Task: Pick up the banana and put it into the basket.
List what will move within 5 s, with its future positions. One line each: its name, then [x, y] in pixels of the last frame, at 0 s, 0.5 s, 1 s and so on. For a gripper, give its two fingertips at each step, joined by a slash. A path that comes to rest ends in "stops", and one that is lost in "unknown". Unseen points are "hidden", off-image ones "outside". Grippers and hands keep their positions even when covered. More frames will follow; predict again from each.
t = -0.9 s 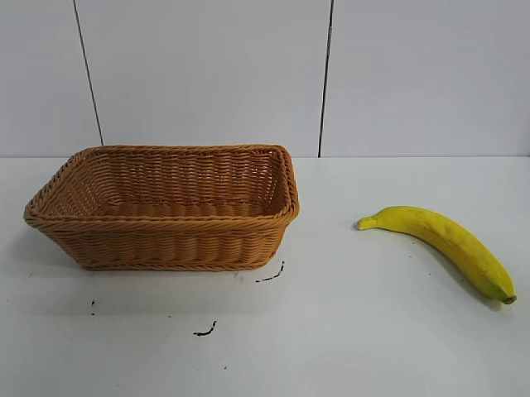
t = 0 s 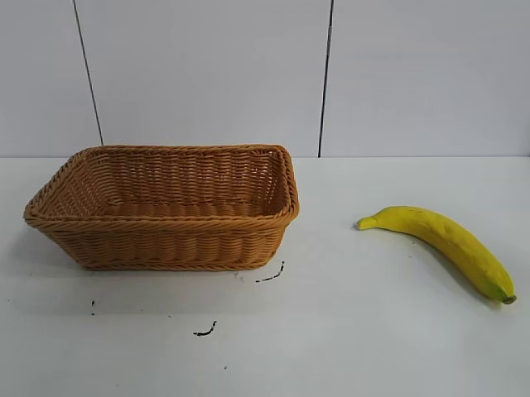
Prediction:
yellow banana: [447, 244] [447, 244] [447, 244] [447, 244] [447, 244] [447, 243] [447, 243] [451, 236] [431, 160] [412, 85] [301, 92]
robot's right gripper: outside outside [485, 132]/[524, 124] [438, 210]/[473, 201] [431, 244]/[467, 237] [433, 244]/[467, 237] [434, 247]/[465, 241] [449, 237]/[466, 233] [447, 136]/[466, 135] [402, 89]/[419, 87] [278, 100]/[292, 95]

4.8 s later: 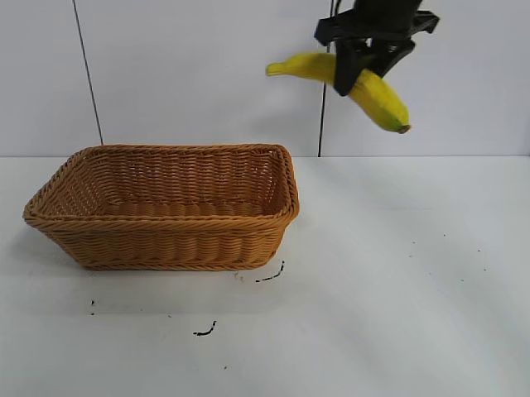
yellow banana: [348, 84] [251, 99] [164, 119] [170, 162] [174, 184] [185, 206] stops
robot's right gripper: [335, 92]/[351, 89] [207, 91]/[220, 81] [168, 135]/[178, 121] [174, 176]/[183, 163] [167, 187]/[184, 163] [181, 128]/[216, 110] [316, 108]/[352, 105] [407, 104]/[447, 106] [448, 111]/[495, 114] outside outside

